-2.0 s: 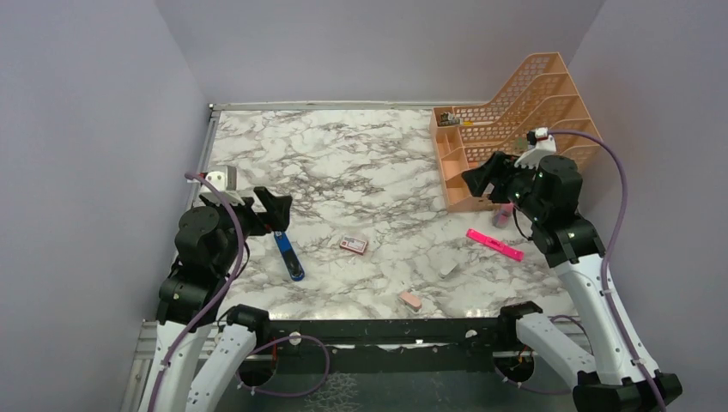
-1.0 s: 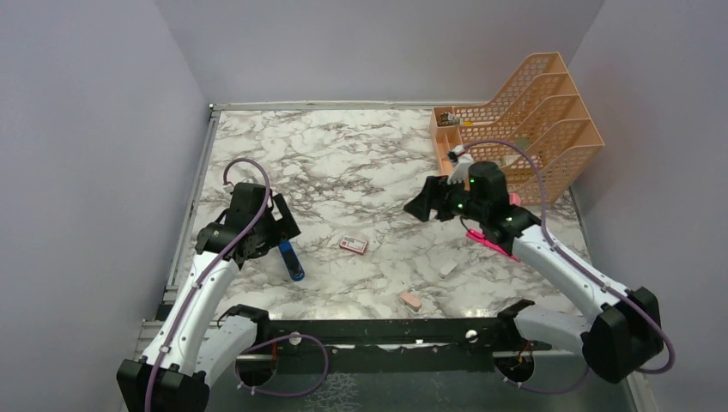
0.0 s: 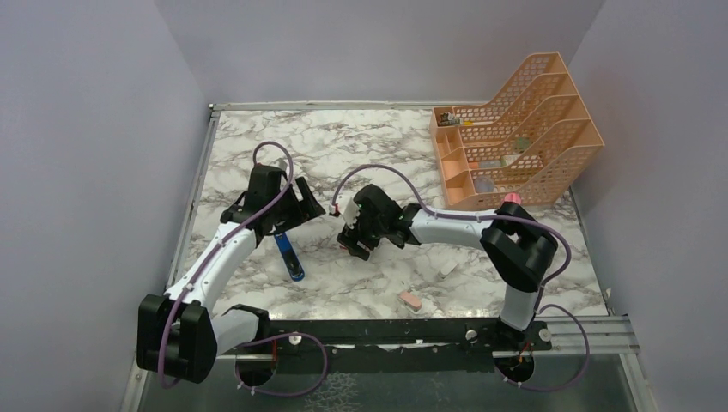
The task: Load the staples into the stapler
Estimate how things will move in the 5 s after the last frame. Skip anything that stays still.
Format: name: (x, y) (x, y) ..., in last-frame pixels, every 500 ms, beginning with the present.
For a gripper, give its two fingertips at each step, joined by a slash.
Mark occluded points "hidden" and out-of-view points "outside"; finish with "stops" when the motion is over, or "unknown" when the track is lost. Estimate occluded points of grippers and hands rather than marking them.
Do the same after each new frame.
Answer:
robot's left gripper: (301, 221)/(323, 211) (311, 229)/(327, 222) (331, 232)/(343, 224) (341, 234)/(348, 230) (345, 234)/(351, 230) (347, 238)/(353, 234) (344, 238)/(352, 233) (347, 234)/(352, 231) stops
robot's right gripper: (350, 253)/(359, 232) (353, 253)/(357, 243) (352, 252)/(356, 242) (351, 251)/(354, 241) (351, 251)/(355, 240) (351, 251)/(357, 235) (360, 237)/(376, 220) (369, 257)/(376, 238) (366, 256)/(370, 241) (367, 251)/(371, 241) (368, 250)/(371, 241)

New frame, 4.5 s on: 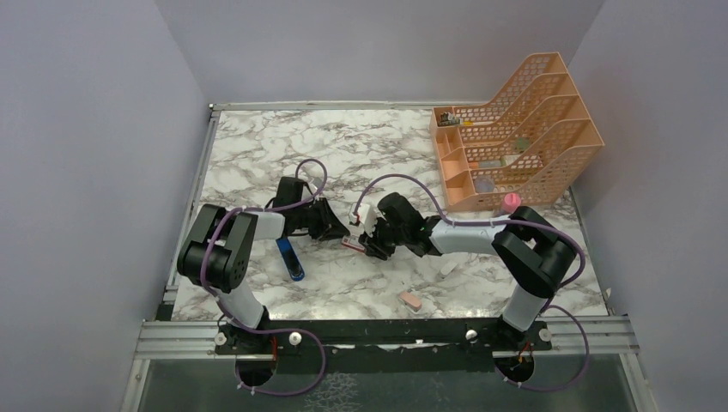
red and white staple box: (354, 244) (351, 241) (349, 239) (353, 234) (353, 234) (353, 237) (342, 231) (331, 228) stops
robot's left gripper: (347, 232)/(349, 231) (347, 231)/(347, 231) (339, 229)/(339, 229) (319, 217)/(319, 216) (339, 225)/(346, 220) (347, 229)/(347, 229) (337, 224)/(337, 224) (316, 221)/(322, 217) (296, 210)/(316, 200) (284, 217)/(307, 204) (271, 223)/(296, 208)
robot's right gripper: (367, 251)/(371, 241) (368, 250)/(371, 241) (370, 250)/(373, 240) (375, 247)/(378, 237) (375, 250)/(378, 239) (375, 250)/(378, 240) (376, 249)/(379, 239) (376, 245)/(388, 225) (372, 217)/(392, 201) (374, 238)/(395, 229) (369, 243)/(391, 234)

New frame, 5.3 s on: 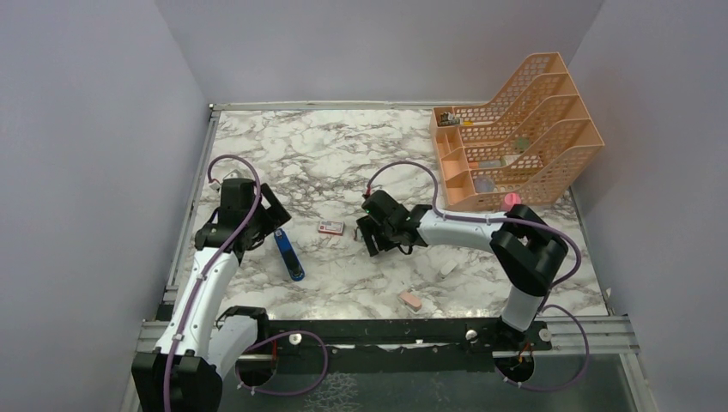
blue stapler: (289, 255) (289, 255) (289, 255) (289, 255) (289, 255) hidden hidden (332, 240) (332, 237) (334, 233) (336, 225)
red and white staple box: (331, 228) (331, 228) (331, 228) hidden hidden (331, 228) hidden hidden hidden hidden (355, 220)
small tray of staples: (367, 233) hidden hidden (378, 211) (378, 211) (378, 211) (378, 211) (378, 211) hidden hidden (378, 211)
robot's left gripper: (261, 231)/(286, 214) (258, 242)/(283, 221) (254, 242)/(278, 221) (222, 217)/(243, 194) (209, 211)/(231, 185) (216, 215)/(238, 192) (248, 229)/(268, 210) (303, 259)/(314, 248) (328, 254)/(333, 249) (337, 252)/(337, 252) (336, 250)/(336, 249)
robot's right gripper: (370, 247)/(391, 238) (368, 224)/(390, 220) (364, 214)/(386, 207) (304, 270)/(324, 256) (283, 275)/(298, 264) (295, 265)/(304, 260) (333, 254)/(342, 249) (337, 251)/(345, 248) (336, 251)/(344, 249) (341, 245)/(349, 244) (352, 214)/(359, 213)

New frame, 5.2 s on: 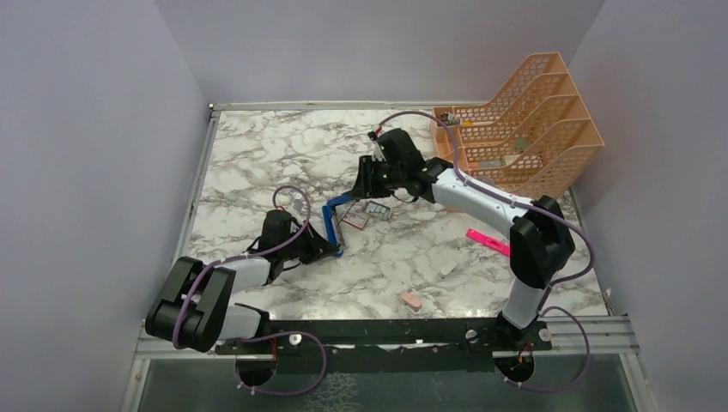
robot's left gripper: (337, 249)/(337, 249) (339, 248)/(339, 248) (339, 249)/(340, 249) (341, 248)/(341, 248) (341, 248)/(341, 248) (341, 250)/(341, 250) (342, 251)/(342, 251) (343, 253)/(344, 252) (342, 255)/(347, 251) (335, 254)/(339, 250) (318, 249)/(330, 241)
robot's right gripper: (353, 194)/(361, 193) (344, 166)/(355, 164) (345, 192)/(365, 188) (340, 250)/(359, 248) (345, 245)/(353, 244) (346, 193)/(355, 193) (334, 171)/(342, 170) (328, 171)/(340, 168) (324, 182)/(339, 177) (326, 193)/(344, 186) (362, 229)/(380, 222)

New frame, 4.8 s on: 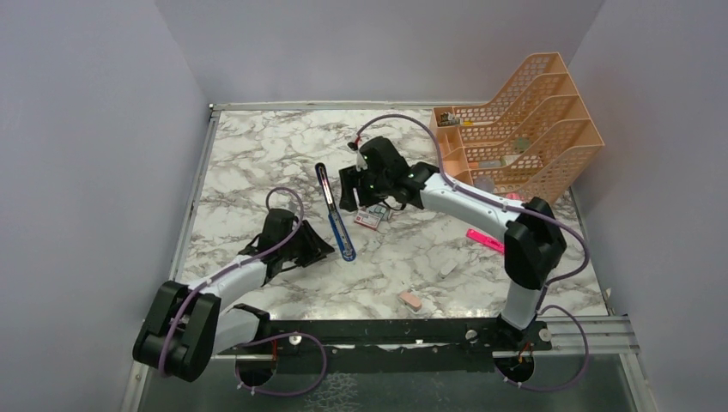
small pink stapler: (411, 300) (411, 300) (411, 300) (411, 300) (411, 300) (411, 300) (411, 300) (410, 300) (403, 296) (388, 273) (380, 260)
robot's left gripper: (326, 253)/(333, 248) (309, 232)/(329, 223) (276, 223)/(298, 210) (265, 216)/(289, 202) (265, 216)/(290, 202) (271, 215)/(297, 202) (276, 216)/(302, 204) (283, 221)/(308, 210) (307, 232)/(325, 224) (325, 244)/(334, 240) (347, 260)/(354, 258)
robot's right gripper: (341, 206)/(359, 199) (362, 268)/(379, 256) (341, 260)/(357, 252) (331, 256)/(343, 251) (339, 254)/(360, 246) (396, 280)/(417, 271) (417, 311)/(434, 304) (413, 309)/(419, 306) (406, 306)/(413, 304) (385, 278)/(391, 277) (383, 267)/(389, 269)

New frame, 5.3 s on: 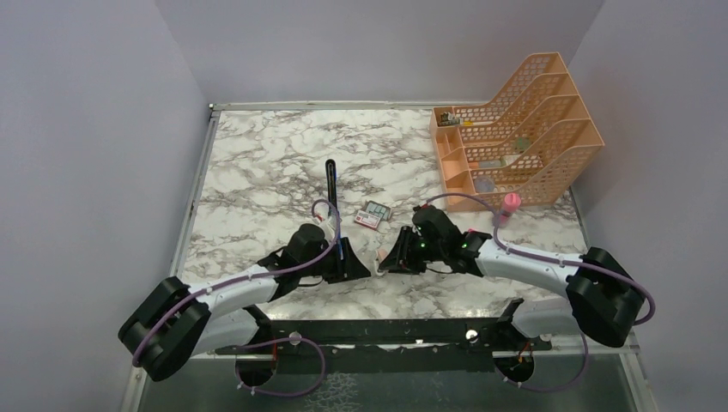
small pink stapler: (380, 261) (379, 257) (379, 253) (381, 251) (379, 252) (378, 251) (379, 249) (385, 244) (407, 227) stops
robot's left gripper: (359, 274)/(370, 272) (370, 272)/(377, 271) (374, 267)/(374, 267) (372, 264)/(372, 264) (367, 268)/(367, 268) (369, 268)/(369, 268) (377, 262)/(377, 262) (373, 261)/(383, 262) (352, 246)/(373, 247) (346, 247)/(369, 249) (345, 249)/(368, 251)
robot's right gripper: (382, 266)/(388, 268) (379, 264)/(384, 267) (383, 260)/(387, 263) (392, 249)/(397, 251) (390, 243)/(398, 245) (382, 247)/(400, 252) (378, 242)/(391, 247) (383, 239)/(390, 241) (406, 220)/(415, 222) (408, 218)/(417, 218) (402, 221)/(414, 222)

